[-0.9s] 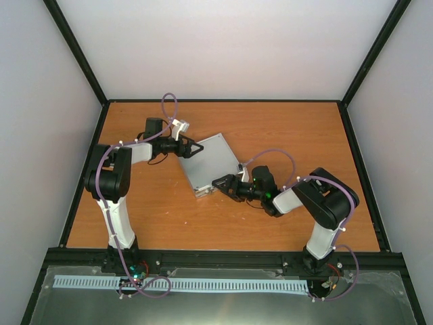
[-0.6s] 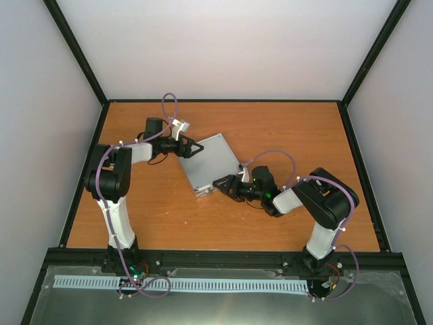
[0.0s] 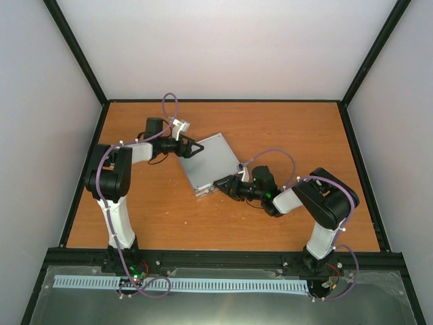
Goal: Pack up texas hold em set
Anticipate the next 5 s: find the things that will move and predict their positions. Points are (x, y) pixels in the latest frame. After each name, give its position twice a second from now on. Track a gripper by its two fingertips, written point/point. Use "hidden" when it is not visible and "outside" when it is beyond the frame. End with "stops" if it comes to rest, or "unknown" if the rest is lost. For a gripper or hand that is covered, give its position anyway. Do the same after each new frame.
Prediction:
robot's left gripper: (195, 143)/(204, 149) (194, 143)/(204, 149) (200, 141)/(207, 145) (209, 171)/(214, 172) stops
robot's right gripper: (214, 183)/(219, 187) (214, 183)/(221, 188) (214, 183)/(221, 188) (214, 184)/(221, 188) (214, 183)/(220, 188) (214, 183)/(220, 188) (213, 181)/(219, 186) (215, 182)/(221, 186) (223, 192)/(228, 194) (226, 193)/(228, 194) (224, 191)/(225, 191)

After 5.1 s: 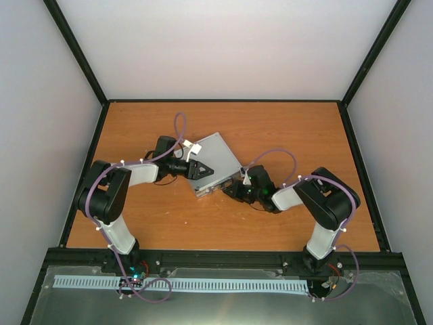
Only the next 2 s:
robot's left gripper: (209, 171)/(213, 173) (210, 171)/(214, 172) (210, 171)/(214, 172) (210, 171)/(214, 172) (206, 145)/(216, 147)
robot's right gripper: (224, 190)/(225, 191) (221, 188)/(223, 188) (222, 188)/(223, 188) (220, 185)/(221, 186) (227, 162)/(243, 162)

